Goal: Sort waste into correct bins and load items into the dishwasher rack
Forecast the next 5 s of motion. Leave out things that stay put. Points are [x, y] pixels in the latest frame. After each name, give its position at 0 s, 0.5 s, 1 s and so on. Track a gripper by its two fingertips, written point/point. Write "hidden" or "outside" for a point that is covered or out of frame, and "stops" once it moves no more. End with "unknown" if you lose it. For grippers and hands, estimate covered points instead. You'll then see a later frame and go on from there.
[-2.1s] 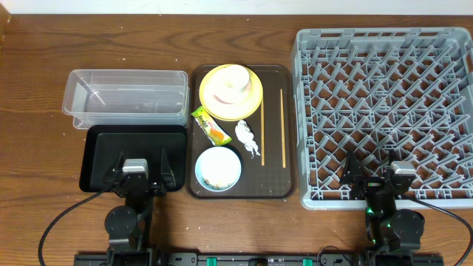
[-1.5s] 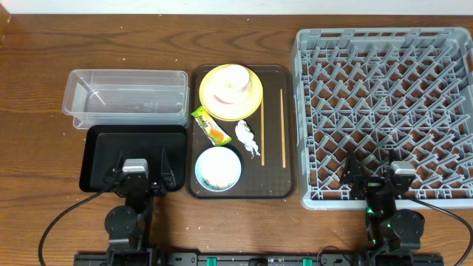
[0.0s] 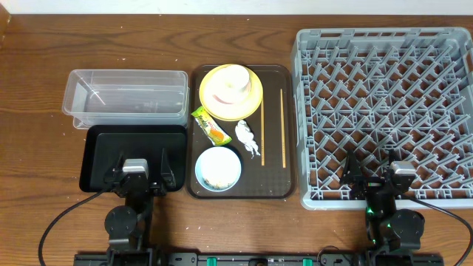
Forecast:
robot's left gripper: [124, 152]/[164, 151] [124, 152]/[164, 151] [124, 152]/[164, 151] [124, 152]/[164, 151] [134, 145]/[174, 150] [137, 151]/[176, 156] [149, 128]/[185, 125] [190, 122]/[193, 122] [222, 116]/[235, 116] [241, 128]/[259, 127] [240, 132]/[258, 130]

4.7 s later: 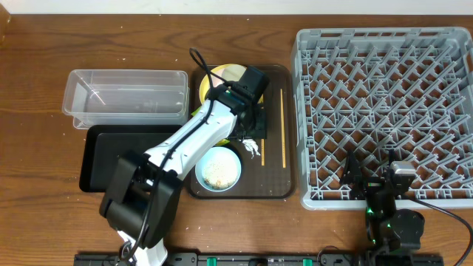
crumpled white napkin: [247, 137] [247, 137] [247, 139] [247, 141] [223, 134] [183, 122] [143, 109] [127, 104] stops
robot's left gripper: [246, 131]/[264, 130] [240, 132]/[258, 130] [244, 137]/[258, 136] [247, 136]/[249, 135] [244, 116]/[245, 116] [154, 79]/[155, 78] [123, 99]/[132, 91] [123, 97]/[138, 84] [170, 129]/[188, 121] [199, 132]/[217, 128] [201, 132]/[218, 129]

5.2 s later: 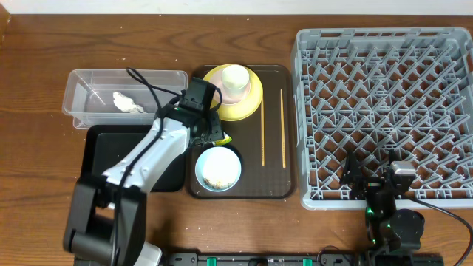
yellow-green snack wrapper: [211, 126] [211, 126] [211, 126] [211, 126] [213, 125] [215, 124] [215, 114] [188, 83] [150, 76] [157, 99] hidden
robot's left gripper: [202, 133]/[219, 130] [204, 137]/[220, 133] [204, 135]/[220, 132] [207, 134]/[223, 132] [206, 135]/[221, 133] [210, 133]/[215, 132] [212, 109]/[213, 109] [172, 90]/[172, 90] [141, 84]/[142, 83] [139, 93]/[152, 83] [171, 117]/[183, 109]

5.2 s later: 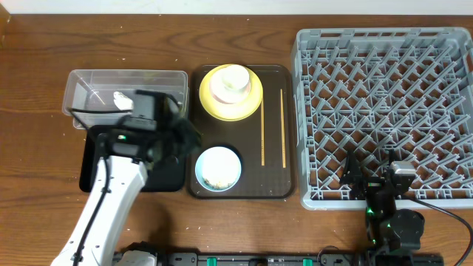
light blue bowl: [218, 168] [218, 168] hidden [218, 168] [218, 168] [217, 168] [216, 168] [216, 168] hidden hidden [160, 135]
leftover rice: [218, 171] [218, 171] hidden hidden hidden hidden hidden hidden hidden hidden [157, 141]
robot's left gripper: [193, 145]/[205, 139] [222, 167]/[236, 167] [235, 175]/[246, 177] [235, 175]/[242, 176] [235, 175]/[241, 176] [235, 175]/[241, 176] [236, 177]/[241, 178] [239, 177]/[241, 178] [240, 176]/[241, 176] [233, 150]/[234, 150] [178, 124]/[178, 124]

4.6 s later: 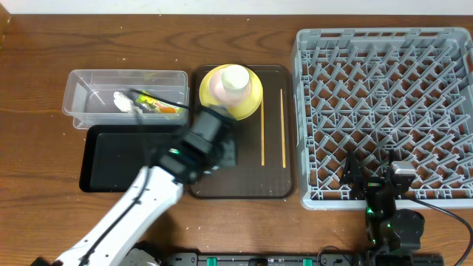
light blue bowl: hidden [160, 135] [147, 135] [142, 136] [138, 136] [136, 138] [137, 140] [141, 143] [184, 146] [217, 149] [229, 151]
leftover rice: hidden [157, 141] [140, 152] [137, 155] stops
robot's left gripper: [224, 143]/[225, 143] [167, 122]/[168, 121] [142, 122]/[142, 121] [131, 119]/[131, 118] [127, 123]/[126, 123] [121, 127]/[120, 127] [123, 130]/[123, 129] [132, 132]/[132, 132] [186, 124]/[186, 124] [247, 149]/[248, 149] [247, 148]/[248, 148]

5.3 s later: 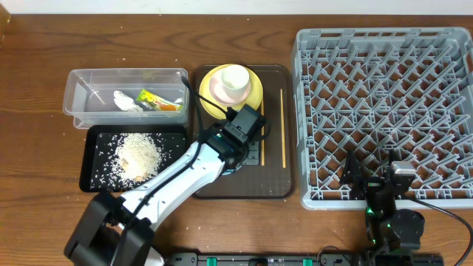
robot's left gripper: [247, 151]/[247, 151] [245, 150]/[250, 150] [235, 146]/[243, 146] [161, 125]/[170, 120] [126, 143]/[153, 126] stops
robot's right gripper: [350, 150]/[388, 151] [350, 150]/[388, 151] [350, 150]/[388, 151] [350, 150]/[388, 151] [350, 149]/[388, 151] [344, 152]/[383, 149] [365, 131]/[410, 136] [327, 105]/[347, 114] [280, 110]/[287, 111] [256, 112]/[263, 112] [258, 123]/[265, 123]

